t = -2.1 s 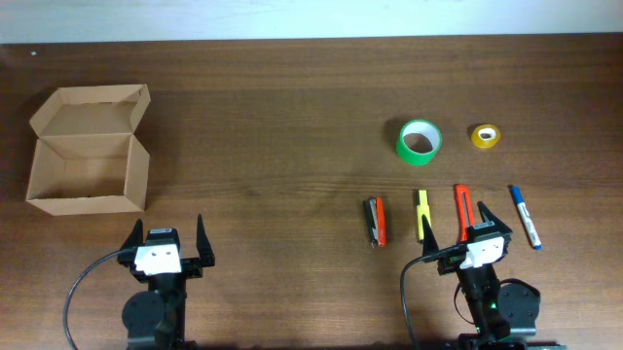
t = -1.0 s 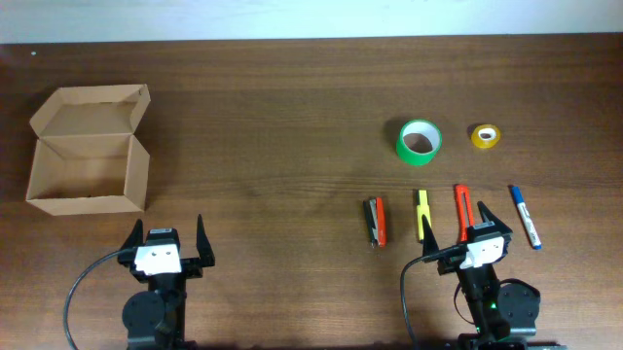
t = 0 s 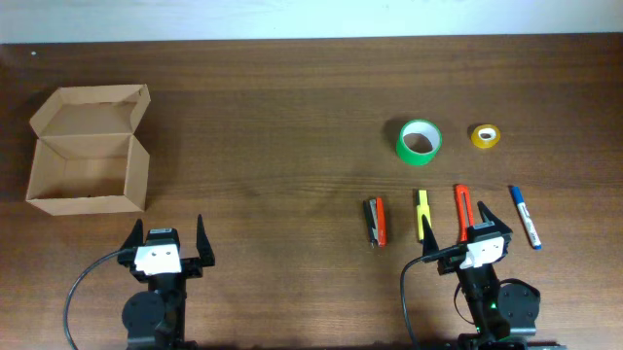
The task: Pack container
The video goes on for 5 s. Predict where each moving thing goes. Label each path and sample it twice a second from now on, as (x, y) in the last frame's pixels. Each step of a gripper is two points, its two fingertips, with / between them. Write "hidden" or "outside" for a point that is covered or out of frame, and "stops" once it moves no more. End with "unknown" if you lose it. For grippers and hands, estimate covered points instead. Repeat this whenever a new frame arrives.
robot's left gripper: (144, 221)/(198, 216) (159, 212)/(213, 215) (145, 155)/(204, 160) (152, 126)/(208, 133) (159, 146)/(213, 154) (154, 156)/(198, 158) (129, 115)/(172, 113) (117, 132)/(155, 130) (81, 152)/(140, 148) (96, 181)/(144, 175) (114, 182)/(145, 178)
robot's right gripper: (426, 216)/(477, 203) (450, 205)/(506, 200) (541, 148)/(607, 165) (563, 133)/outside (553, 145)/(613, 162) (550, 150)/(609, 166) stops

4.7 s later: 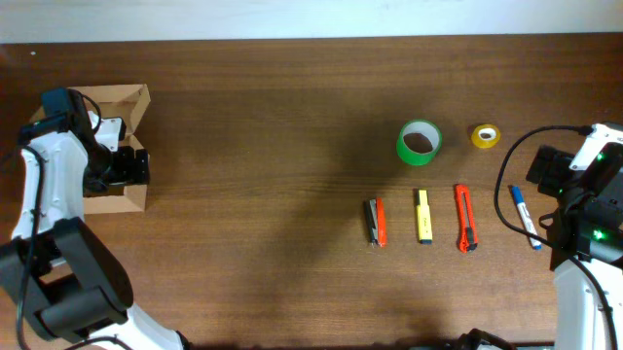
open cardboard box: (89, 150) (89, 150) (89, 150) (89, 151) (89, 152) (128, 86) (205, 62) (254, 71) (269, 83) (284, 99) (295, 115)
robot's left gripper: (105, 184)/(150, 178) (121, 181)/(138, 179) (123, 181)/(137, 179) (133, 186)/(141, 185) (143, 182)/(143, 182) (177, 115)/(177, 115) (274, 105)/(274, 105) (306, 120)/(306, 120) (323, 135)/(323, 135) (341, 148)/(341, 148) (348, 155)/(348, 155)

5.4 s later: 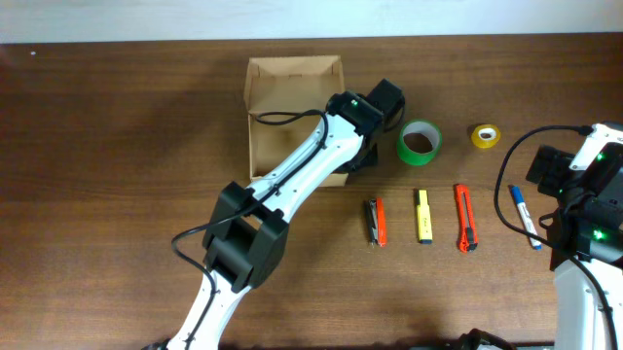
robot's left gripper: (347, 162)/(347, 162) (348, 161)/(348, 161) (351, 165)/(351, 165) (335, 165)/(360, 164) (341, 131)/(368, 132) (305, 78)/(336, 84) (107, 69)/(163, 60) (87, 167)/(140, 159) (68, 174)/(121, 161) stops
robot's right gripper: (550, 150)/(609, 167) (550, 150)/(609, 167) (550, 150)/(609, 167) (550, 150)/(609, 167) (550, 150)/(609, 167) (550, 150)/(609, 167) (550, 150)/(609, 167) (550, 150)/(609, 167) (549, 150)/(609, 167) (541, 145)/(599, 159) (502, 145)/(549, 158)

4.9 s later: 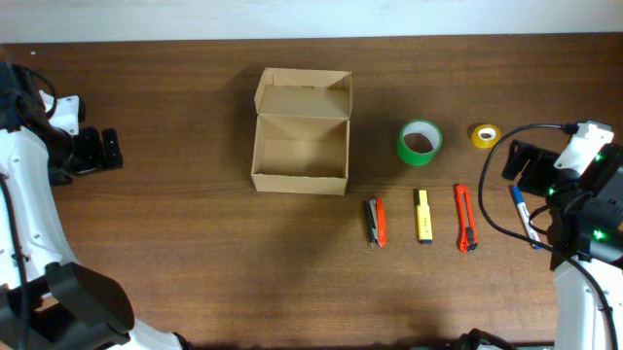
green tape roll: (419, 142) (419, 142) (419, 142) (419, 142) (419, 142) (419, 144) (420, 149) (421, 144) (421, 106) (379, 81) (304, 125)
robot's right gripper: (512, 144)/(562, 158) (482, 152)/(523, 163) (472, 108)/(510, 118) (433, 114)/(469, 116) (431, 130)/(463, 133) (425, 142)/(455, 145) (435, 156)/(440, 157) (436, 158)/(437, 158) (449, 99)/(450, 99) (385, 79)/(386, 79) (316, 122)/(316, 121)

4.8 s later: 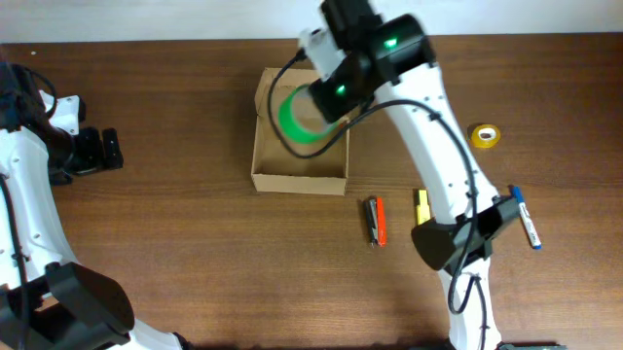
green tape roll: (307, 114) (300, 149) (297, 143) (303, 154) (322, 150) (327, 155) (331, 159) stops
robot's right gripper: (322, 106)/(322, 106) (312, 135)/(312, 135) (307, 130)/(307, 130) (315, 141)/(315, 141) (333, 136)/(333, 135) (335, 145)/(335, 145) (329, 153)/(340, 141) (310, 144)/(328, 123) (369, 93)/(416, 64) (530, 101)/(586, 113) (502, 122)/(541, 132)

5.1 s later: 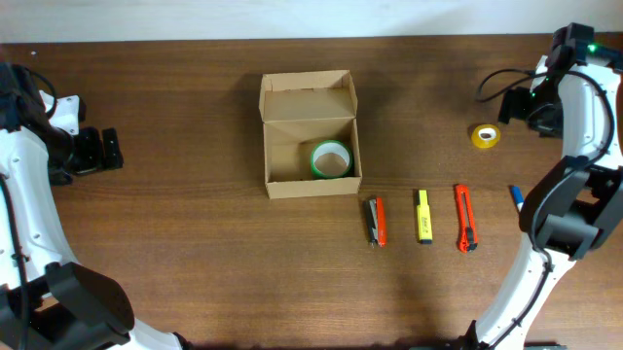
robot's right gripper: (501, 123)/(537, 133) (492, 136)/(523, 144) (493, 130)/(524, 138) (485, 127)/(515, 134) (478, 131)/(507, 137) (477, 130)/(506, 136) (485, 130)/(513, 137) (493, 133)/(521, 140) (493, 130)/(520, 137) (488, 137)/(515, 144) (497, 143)/(498, 143)

